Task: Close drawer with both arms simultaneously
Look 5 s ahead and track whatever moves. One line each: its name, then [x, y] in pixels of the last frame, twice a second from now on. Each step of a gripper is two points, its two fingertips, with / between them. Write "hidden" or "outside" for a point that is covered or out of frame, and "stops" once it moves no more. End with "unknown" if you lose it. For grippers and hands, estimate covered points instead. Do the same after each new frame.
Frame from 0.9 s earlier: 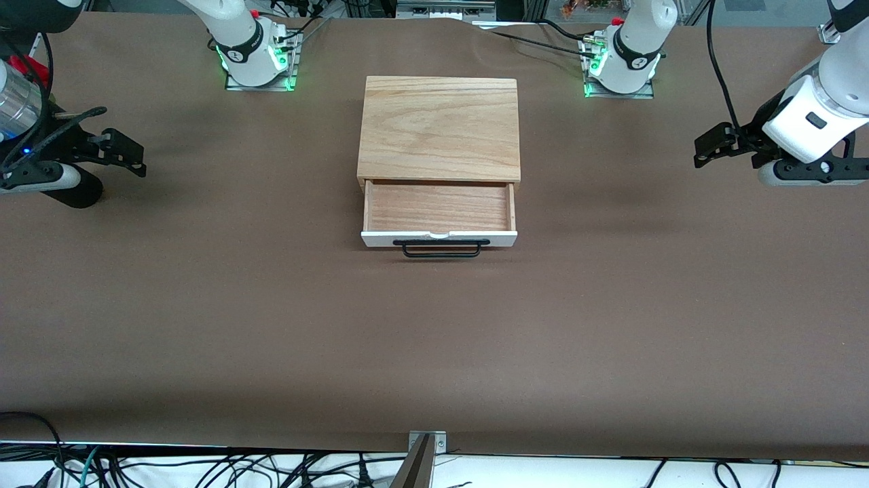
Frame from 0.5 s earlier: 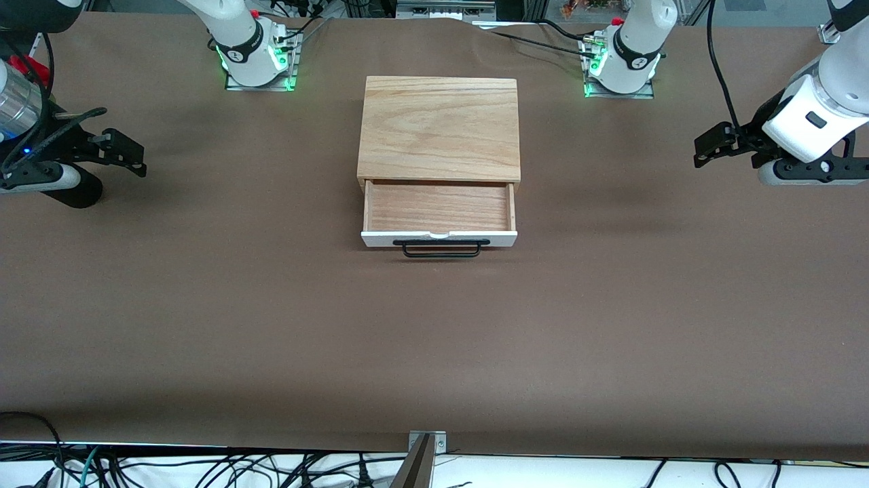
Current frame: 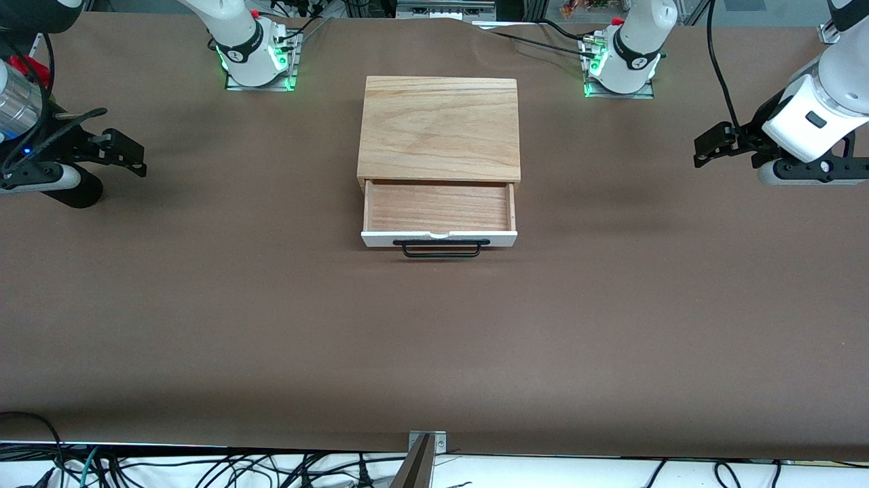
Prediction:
white-fronted wooden drawer: [440, 188] [440, 188] [440, 188] [440, 188] [440, 188] [440, 188] [440, 188] [440, 188] [440, 179] [440, 166] [440, 145]
robot's left gripper: [696, 162]/[750, 162] [695, 162]/[748, 162] [693, 162]/[747, 162] [687, 160]/[740, 161] [661, 159]/[713, 163] [562, 212]/[603, 221] [477, 262]/[512, 269] [455, 244]/[490, 253] [458, 233]/[493, 242] [460, 221]/[495, 230] [466, 202]/[501, 212]
robot's right gripper: [87, 177]/[142, 172] [88, 177]/[142, 172] [89, 177]/[144, 172] [94, 177]/[148, 172] [107, 179]/[158, 173] [222, 227]/[263, 216] [296, 255]/[331, 248] [336, 256]/[370, 248] [367, 257]/[399, 249] [382, 234]/[414, 226] [374, 201]/[406, 191]

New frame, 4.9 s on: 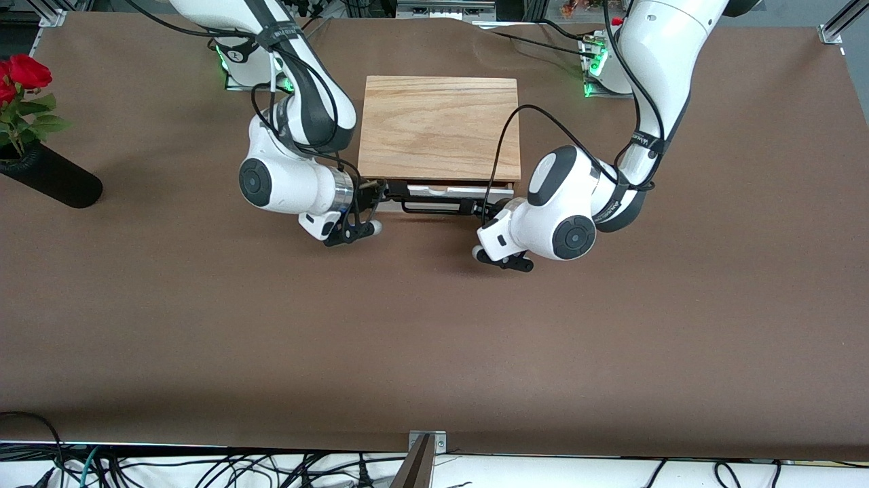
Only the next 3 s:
robot's left gripper: [465, 205]/[499, 214] [470, 195]/[504, 204] [473, 200]/[508, 209] [549, 229]/[591, 239] [649, 199]/[706, 204] [698, 165]/[752, 164] [696, 165]/[749, 165]
robot's right gripper: [375, 205]/[407, 195] [370, 194]/[401, 185] [372, 194]/[404, 185] [351, 196]/[382, 187] [199, 209]/[243, 203] [144, 185]/[193, 181] [111, 186]/[165, 183]

